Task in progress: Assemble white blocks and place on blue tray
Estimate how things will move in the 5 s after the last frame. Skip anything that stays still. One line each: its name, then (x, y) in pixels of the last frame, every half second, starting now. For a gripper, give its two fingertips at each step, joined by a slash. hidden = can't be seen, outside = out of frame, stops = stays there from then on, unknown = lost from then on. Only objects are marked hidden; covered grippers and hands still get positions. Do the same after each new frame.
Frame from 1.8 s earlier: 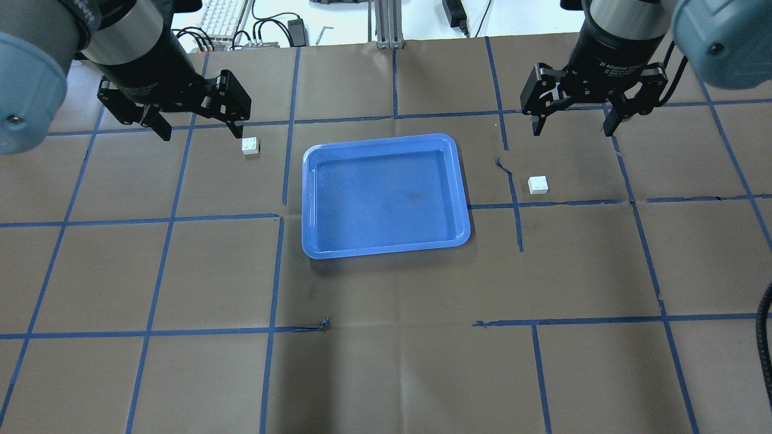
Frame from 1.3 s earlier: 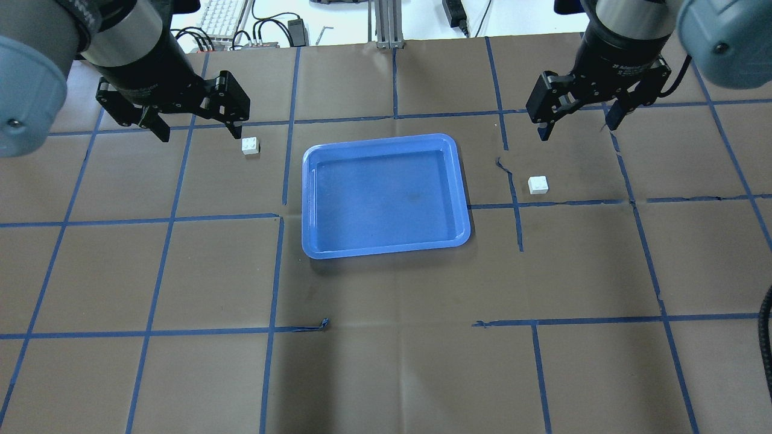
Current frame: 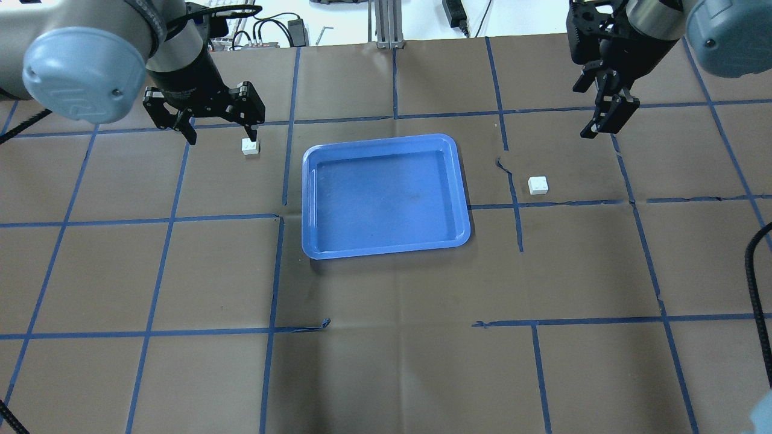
white block: (250, 146) (250, 146) (250, 146) (250, 146) (250, 146) (248, 145) (244, 142) (271, 150) (313, 164) (355, 179) (376, 197)
white block: (538, 184) (538, 184) (538, 184) (538, 184) (538, 184) (538, 185) (539, 187) (541, 180) (543, 169) (545, 157) (544, 155)
robot's left gripper: (198, 139)/(252, 136) (214, 149)/(261, 148) (212, 147)/(254, 146) (221, 148)/(259, 147) (228, 148)/(263, 147) (234, 146)/(258, 145) (237, 142)/(251, 143) (257, 140)/(270, 147) (321, 154)/(329, 166) (360, 172)/(362, 187) (376, 190)/(377, 204)
robot's right gripper: (585, 136)/(579, 94) (570, 151)/(560, 112) (553, 181)/(544, 143) (552, 198)/(542, 162) (549, 206)/(539, 171) (547, 207)/(538, 174) (542, 199)/(537, 181) (543, 192)/(539, 178) (550, 176)/(547, 161) (548, 160)/(547, 145) (546, 161)/(545, 146)

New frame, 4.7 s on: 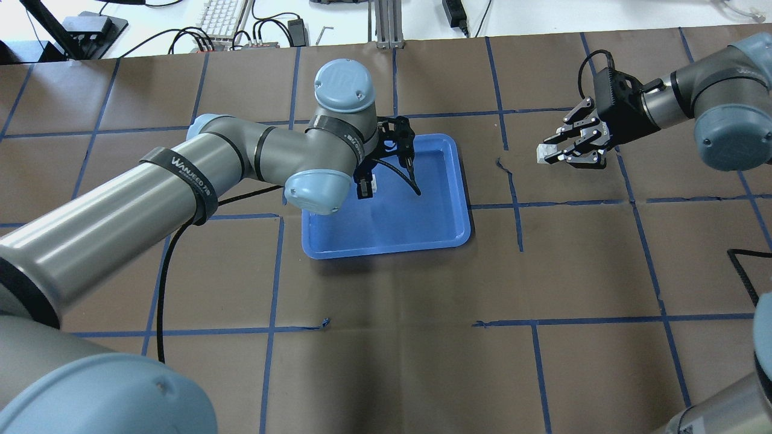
white block: (369, 183) (380, 204) stops
white block: (545, 153) (544, 156) (543, 159) (533, 163) (511, 168) (447, 178) (416, 188) (402, 198) (401, 204) stops
robot's left gripper: (368, 179)/(369, 194) (377, 193)/(378, 208) (376, 196)/(378, 216) (371, 167)/(374, 207) (339, 161)/(345, 208) (287, 156)/(308, 201) (220, 129)/(277, 150) (184, 140)/(250, 145) (182, 148)/(247, 149) (173, 144)/(238, 144) (173, 143)/(239, 143)
robot's right gripper: (547, 160)/(546, 145) (545, 162)/(545, 147) (544, 165)/(543, 150) (534, 169)/(533, 155) (499, 175)/(498, 160) (443, 181)/(444, 167) (407, 198)/(408, 183) (401, 206)/(402, 192) (400, 210)/(401, 196) stops

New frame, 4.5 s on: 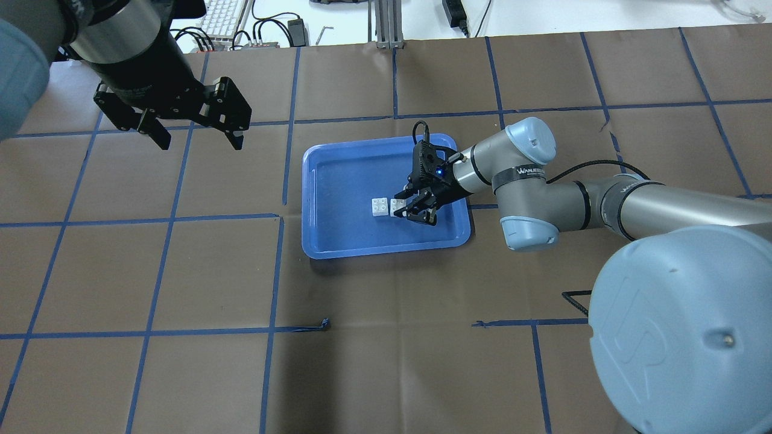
robot's left gripper: (173, 144)/(238, 144) (173, 143)/(239, 143) (171, 139)/(237, 139) (171, 131)/(237, 130) stops

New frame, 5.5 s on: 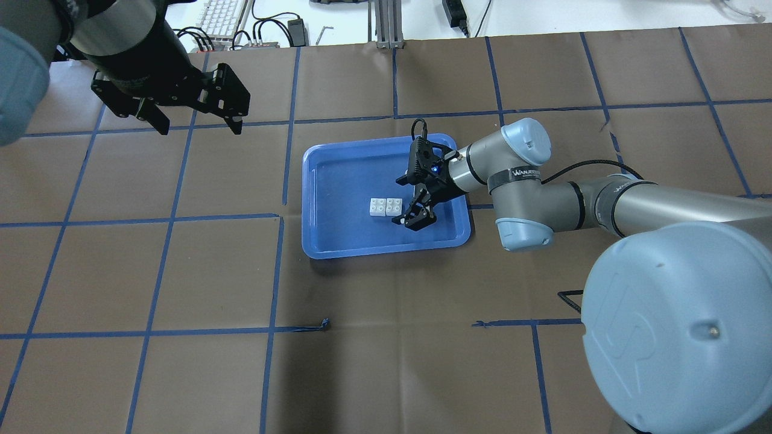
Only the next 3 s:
robot's right gripper: (395, 218)/(399, 185) (412, 193)/(422, 157) (455, 167)/(478, 135) (498, 142)/(540, 122) (530, 124)/(589, 117) (540, 132)/(605, 127) (539, 135)/(604, 130)

